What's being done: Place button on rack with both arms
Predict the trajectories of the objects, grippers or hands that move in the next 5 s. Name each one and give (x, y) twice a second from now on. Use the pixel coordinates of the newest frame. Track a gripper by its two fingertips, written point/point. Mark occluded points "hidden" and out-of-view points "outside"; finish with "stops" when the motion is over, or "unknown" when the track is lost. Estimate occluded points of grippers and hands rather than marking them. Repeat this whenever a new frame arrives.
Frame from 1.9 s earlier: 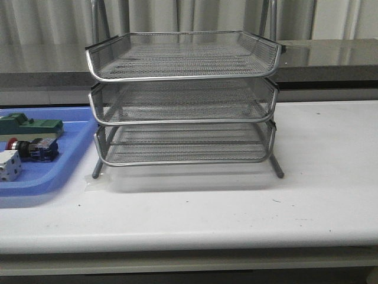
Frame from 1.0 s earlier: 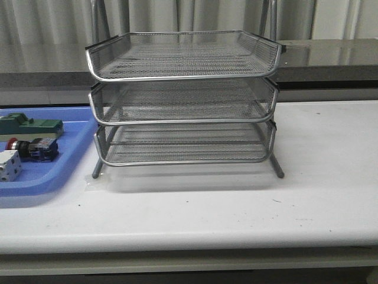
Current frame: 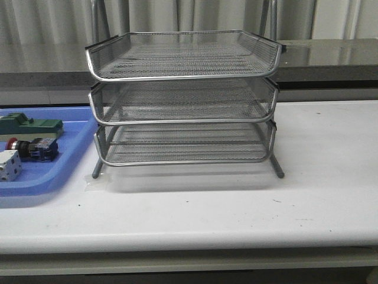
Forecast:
silver mesh rack tray: (184, 101) (184, 101) (184, 101) (184, 101) (184, 101) (184, 101) (183, 103) (182, 111) (182, 124) (182, 128) (182, 128)
robot's right gripper: outside outside (312, 60)/(339, 87) (274, 103)/(295, 125) (255, 102)/(273, 123) (250, 113)/(261, 127) (251, 116)/(255, 122) (259, 140)/(264, 146) (278, 156)/(283, 163) (274, 143)/(302, 174) (366, 150)/outside

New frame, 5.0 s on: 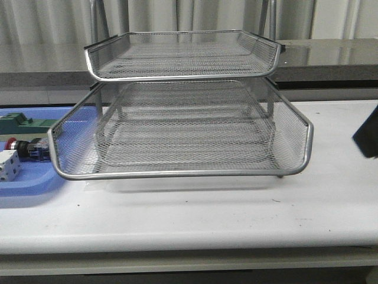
robot's left gripper: outside outside outside outside outside outside outside outside outside outside (6, 91)/(21, 106)
robot's right gripper: (366, 150)/outside outside outside stops

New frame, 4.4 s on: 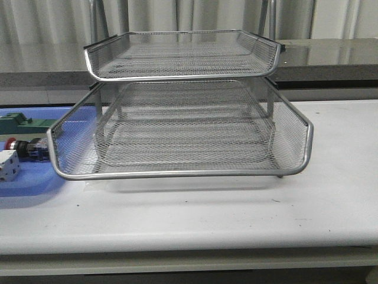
red-capped push button: (32, 149) (32, 149) (32, 149) (32, 149) (32, 149) (32, 149) hidden (31, 149) (18, 97) hidden (63, 6)
robot's left gripper: outside (0, 80)/(17, 95) (16, 111)/(23, 128) (30, 108)/(34, 127) (35, 132)/(38, 151) (38, 148)/(41, 168) (41, 147)/(43, 166) (42, 151)/(43, 160) (35, 105)/(37, 113) (3, 37)/(6, 43) outside

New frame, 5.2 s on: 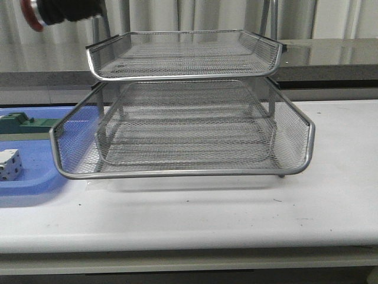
red-capped push button: (63, 6) (117, 61) (172, 116) (173, 120) (175, 124) (176, 128) stops
robot's left gripper: (86, 7)/(87, 14) (177, 71)/(180, 81) (191, 117)/(195, 130) (191, 112)/(199, 135) (177, 38)/(191, 49) outside outside outside outside stops

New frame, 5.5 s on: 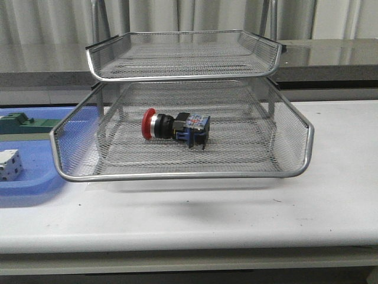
red-capped push button: (176, 128) (176, 128) (176, 128) (176, 126) (177, 123) (178, 120) (180, 107) (180, 99) stops
silver mesh rack tray: (182, 130) (182, 130) (182, 130) (183, 129) (183, 126) (183, 123) (183, 110) (184, 103) stops
robot's right gripper: outside outside (354, 183)/(354, 183) (236, 216)/(236, 216) (205, 223)/(205, 223) (200, 201)/(200, 201) (204, 148)/(204, 148) (201, 148)/(201, 148) (203, 104)/(203, 104) (333, 53)/(333, 53) outside

